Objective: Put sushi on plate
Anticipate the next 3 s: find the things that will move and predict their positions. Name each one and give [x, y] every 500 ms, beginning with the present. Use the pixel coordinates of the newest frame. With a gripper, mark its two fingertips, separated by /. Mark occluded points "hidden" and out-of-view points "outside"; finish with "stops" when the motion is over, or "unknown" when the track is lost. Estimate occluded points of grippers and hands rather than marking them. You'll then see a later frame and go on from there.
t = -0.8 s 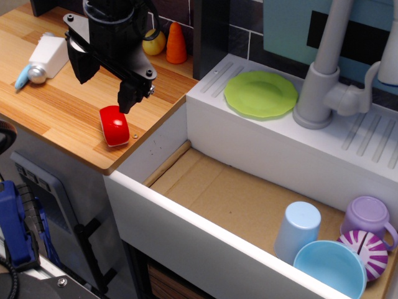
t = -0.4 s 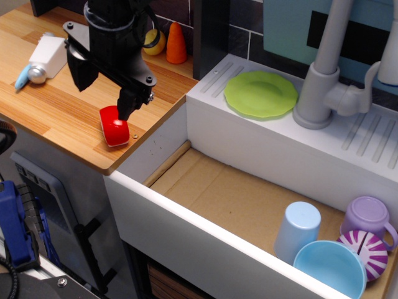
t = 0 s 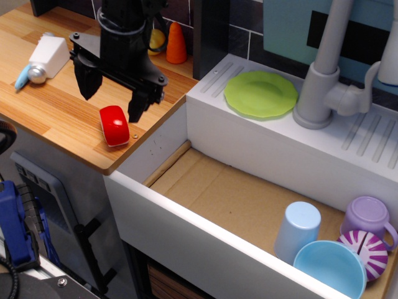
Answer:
black gripper: [86, 100]/[133, 122] [88, 100]/[135, 117] [87, 104]/[135, 118] [89, 115]/[135, 128] [86, 127]/[133, 136] [92, 134]/[126, 139] [94, 136]/[126, 142]

